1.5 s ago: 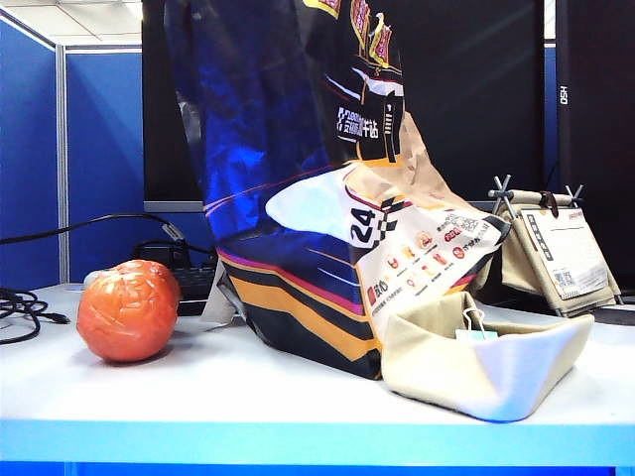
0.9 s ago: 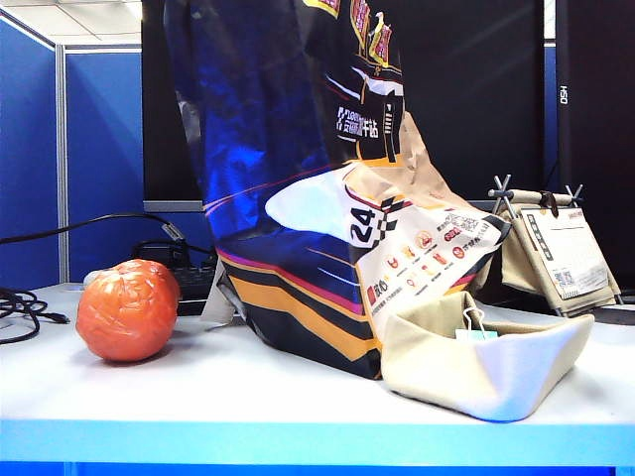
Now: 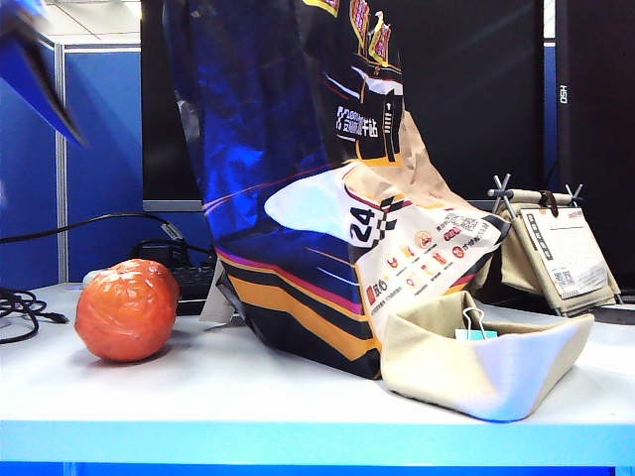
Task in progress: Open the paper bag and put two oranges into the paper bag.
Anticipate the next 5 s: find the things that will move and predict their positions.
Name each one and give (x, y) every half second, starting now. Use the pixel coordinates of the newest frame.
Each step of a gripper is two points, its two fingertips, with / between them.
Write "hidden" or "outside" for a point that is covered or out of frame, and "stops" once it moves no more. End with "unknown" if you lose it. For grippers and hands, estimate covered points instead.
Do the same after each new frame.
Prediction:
large tape-wrapped orange: (127, 315) (127, 315) (127, 315) (127, 315) (146, 315) (156, 317) (155, 316) (163, 313) (171, 315) (158, 308) (125, 239)
black printed paper bag: (319, 183) (319, 183) (319, 183) (319, 183) (319, 183) (323, 183) (328, 183) stops
robot's left gripper: (1, 205)/(86, 150) (50, 288)/(143, 244) (53, 286)/(145, 249) (71, 307)/(162, 267) (104, 302)/(188, 268) (105, 340)/(195, 309) (122, 322)/(205, 296) (133, 339)/(215, 313) (146, 335)/(212, 313) (135, 339)/(201, 320) (107, 245)/(173, 231)

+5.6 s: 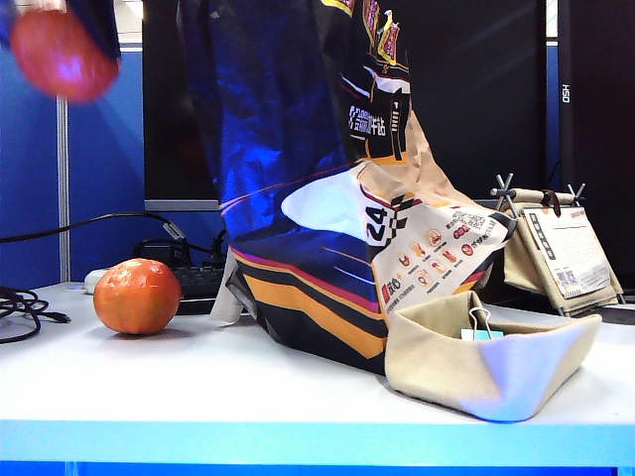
large tape-wrapped orange: (65, 55) (69, 3) (82, 1) (80, 2) (65, 9) (55, 14) (59, 13) (64, 11) (67, 8) (72, 7) (74, 6)
black printed paper bag: (331, 183) (330, 184) (323, 188) (317, 182) (317, 182) (318, 183) (320, 183) (317, 184) (312, 184) stops
robot's left gripper: (43, 59)/(109, 51) (54, 11)/outside (62, 11)/outside (63, 13)/outside (51, 22)/(109, 5) (40, 28)/(98, 11) (44, 28)/(102, 8) (46, 27)/(103, 7) (55, 23)/(112, 3) (62, 22)/outside (62, 22)/outside
robot's right gripper: outside outside outside/(259, 10) outside outside outside/(291, 2) outside/(281, 14) (211, 20)/(243, 45) outside outside (205, 10)/(256, 49)

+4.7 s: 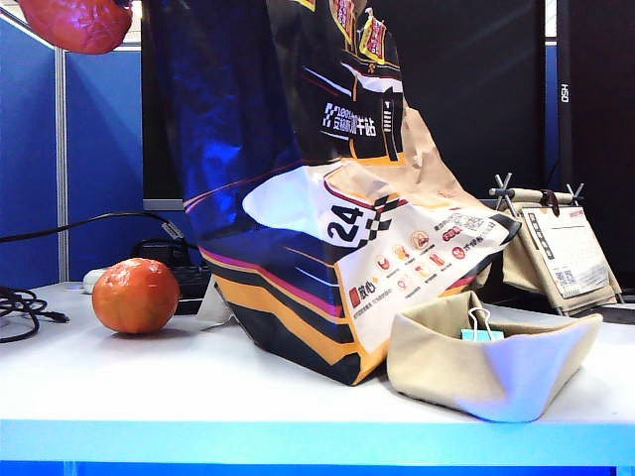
large tape-wrapped orange: (74, 6) (74, 6) (128, 2) hidden hidden hidden hidden hidden hidden hidden hidden
black printed paper bag: (312, 184) (310, 184) (313, 184) (299, 159) (289, 156) (284, 161) (290, 165) (296, 167) (296, 171) (280, 177) (276, 178)
robot's left gripper: (62, 22)/outside (62, 22)/outside (109, 1)/outside outside outside (215, 2)/outside outside outside outside (25, 78)/(93, 62) (47, 175)/(110, 157)
robot's right gripper: outside/(254, 19) (220, 21)/(242, 38) (225, 13)/(226, 14) outside outside outside outside outside outside outside outside

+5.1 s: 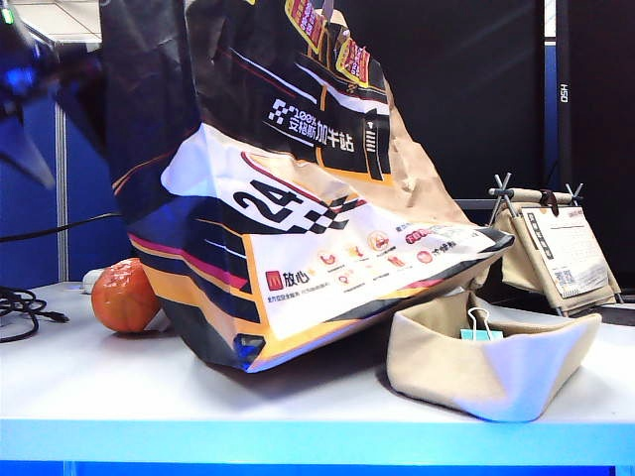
small glossy orange: (136, 297) (136, 297) (136, 297) (136, 297) (138, 297) (140, 295) (142, 294) (125, 202) (107, 109) hidden hidden
robot's left gripper: (53, 189)/(116, 169) (68, 239)/(131, 215) (114, 257)/(175, 227) (93, 270)/(158, 253) (98, 306)/(163, 289) (118, 310)/(173, 290) (116, 302)/(159, 292) (95, 210)/(138, 201) (73, 34)/(116, 21) outside outside

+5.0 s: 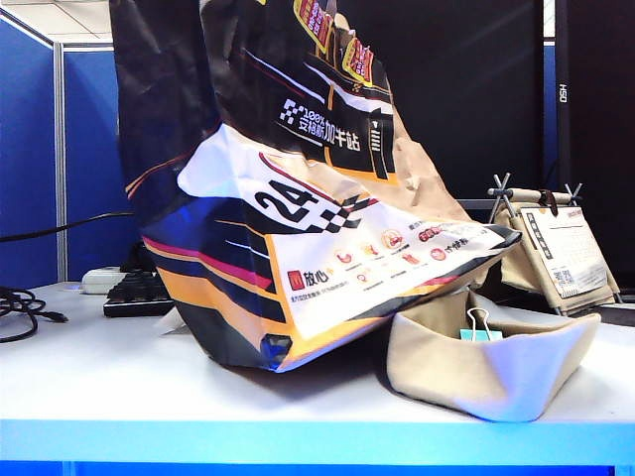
robot's left gripper: outside (163, 4)/outside outside outside outside outside outside outside outside outside outside

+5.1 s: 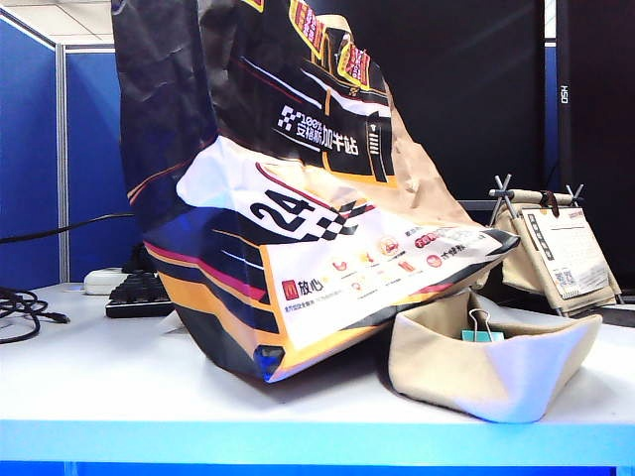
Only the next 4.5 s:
robot's right gripper: outside (592, 170)/(609, 170) outside outside outside outside stops

